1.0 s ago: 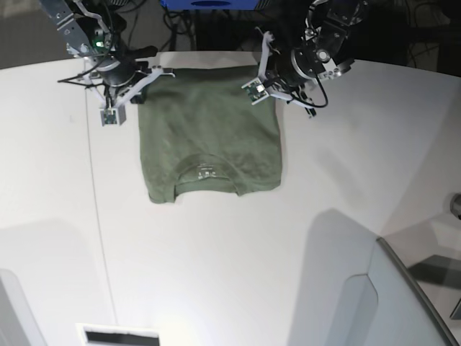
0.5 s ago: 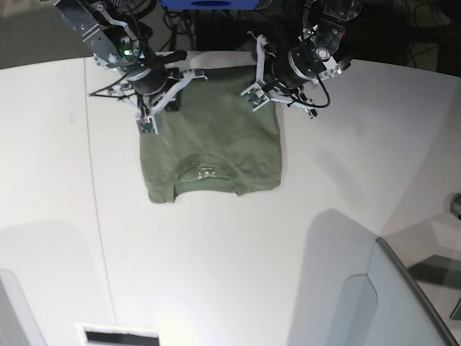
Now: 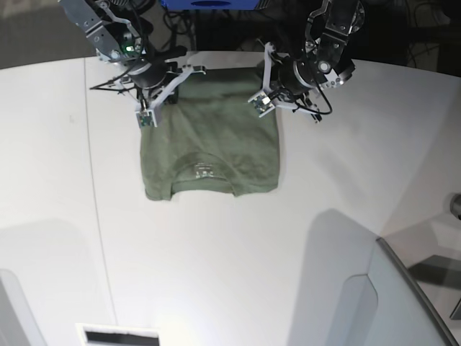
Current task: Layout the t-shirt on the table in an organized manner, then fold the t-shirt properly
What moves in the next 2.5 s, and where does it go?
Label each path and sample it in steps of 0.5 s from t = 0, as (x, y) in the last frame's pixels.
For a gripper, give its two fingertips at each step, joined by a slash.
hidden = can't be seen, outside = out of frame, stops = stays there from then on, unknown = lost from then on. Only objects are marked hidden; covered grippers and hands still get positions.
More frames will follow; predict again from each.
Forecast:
robot's left gripper: (266, 95)/(266, 95) (266, 97)/(265, 96) (293, 80)/(293, 80) outside outside (292, 13)/(291, 13)
robot's right gripper: (179, 100)/(179, 100) (174, 104)/(174, 104) (117, 91)/(116, 91) outside outside outside

